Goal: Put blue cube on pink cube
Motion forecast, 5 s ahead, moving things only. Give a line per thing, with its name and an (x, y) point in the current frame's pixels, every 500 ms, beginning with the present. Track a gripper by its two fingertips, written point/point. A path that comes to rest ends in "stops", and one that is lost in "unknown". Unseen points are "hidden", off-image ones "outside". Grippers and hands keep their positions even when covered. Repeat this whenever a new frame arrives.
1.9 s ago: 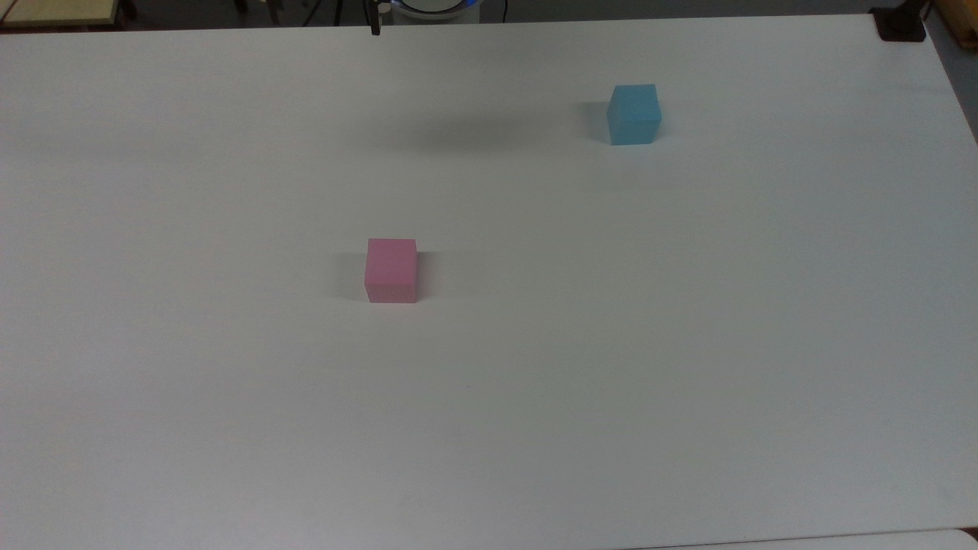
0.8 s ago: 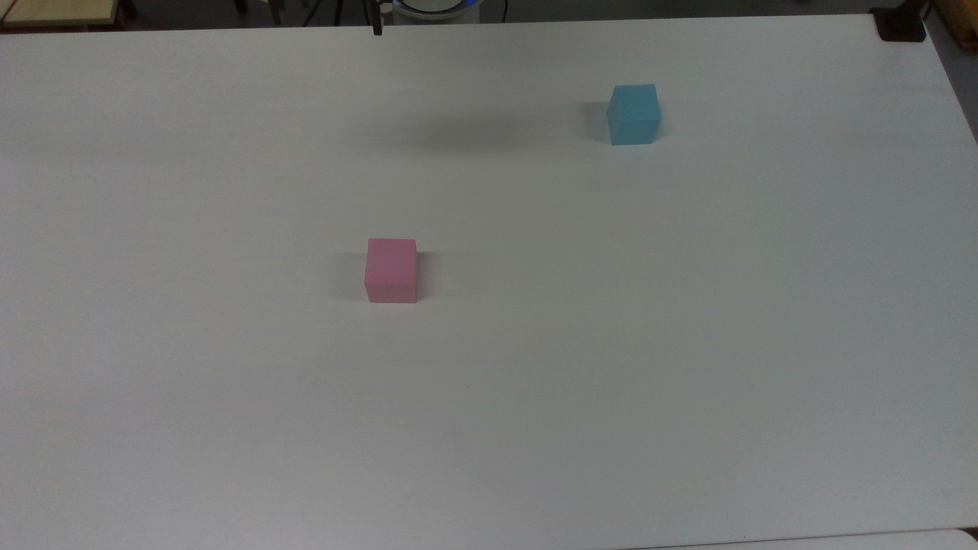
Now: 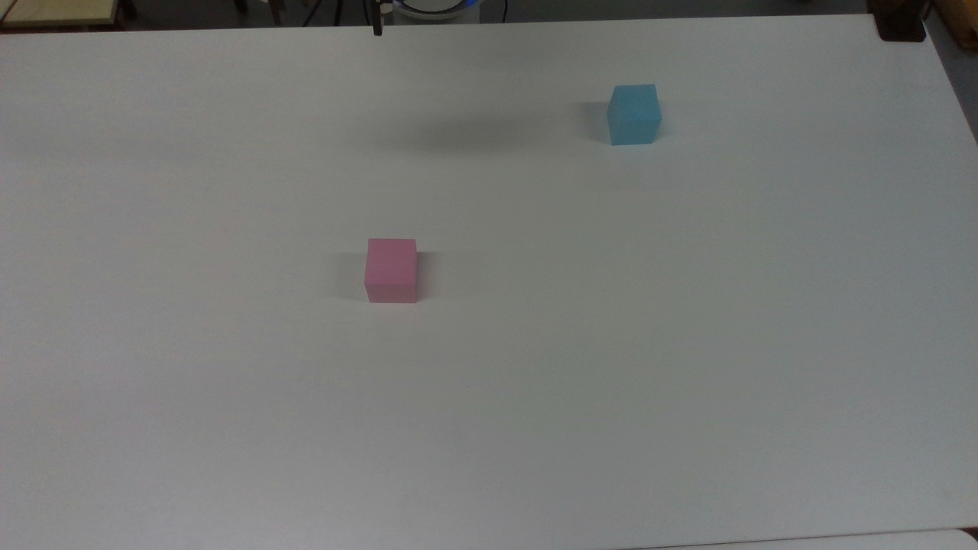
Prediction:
black robot gripper: (277, 23)/(377, 34) (278, 24)/(377, 34) (278, 24)/(377, 34) (278, 24)/(378, 34) (278, 24)/(379, 35) (278, 24)/(379, 35) (280, 26)/(379, 37) (301, 31)/(397, 40) (403, 23)/(492, 18) (519, 22)/(597, 10) (582, 64)/(655, 57)

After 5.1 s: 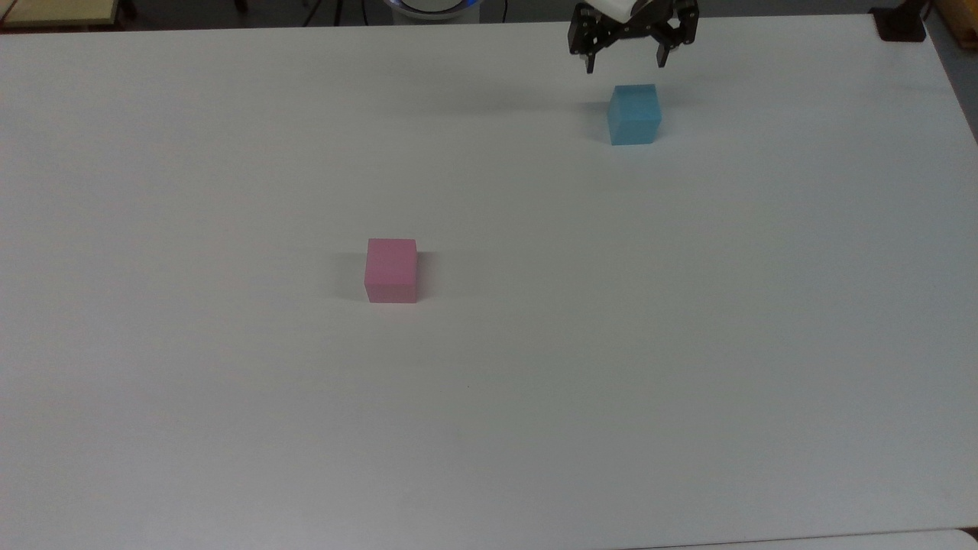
blue cube: (634, 115) (634, 115) (634, 115) (635, 115) (611, 121) (509, 121) (424, 139) (397, 180) (391, 213) (384, 238) (384, 244)
black robot gripper: (590, 72)/(662, 66) (615, 91)/(683, 85) (604, 106)/(669, 105) (608, 114)/(664, 113) (588, 119)/(636, 113) (482, 121)/(536, 111) (394, 136)/(451, 131) (366, 168)/(423, 180) (363, 202)/(416, 214) (359, 227)/(410, 239) (358, 232)/(407, 244)

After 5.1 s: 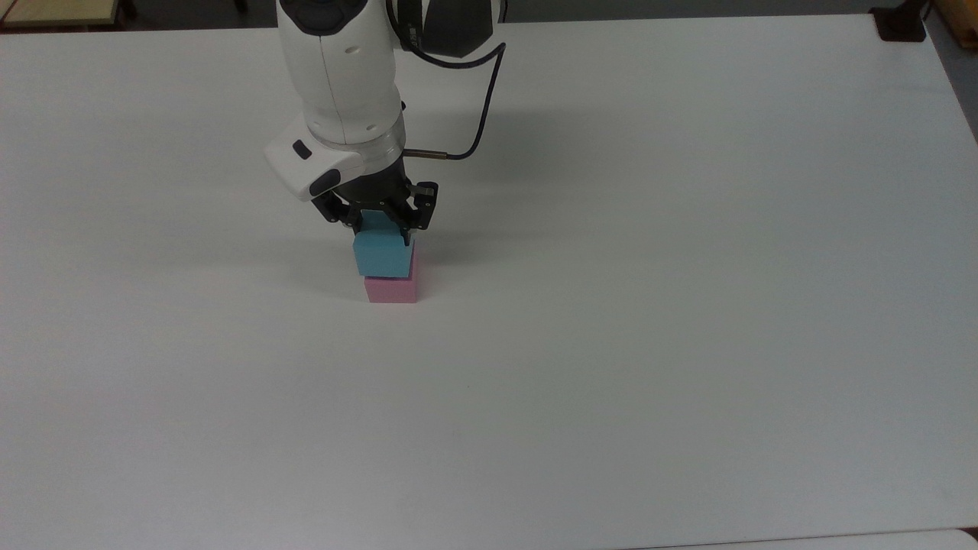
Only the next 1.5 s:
black robot gripper: (358, 232)/(406, 244) (336, 237)/(414, 243) (329, 216)/(410, 230) outside

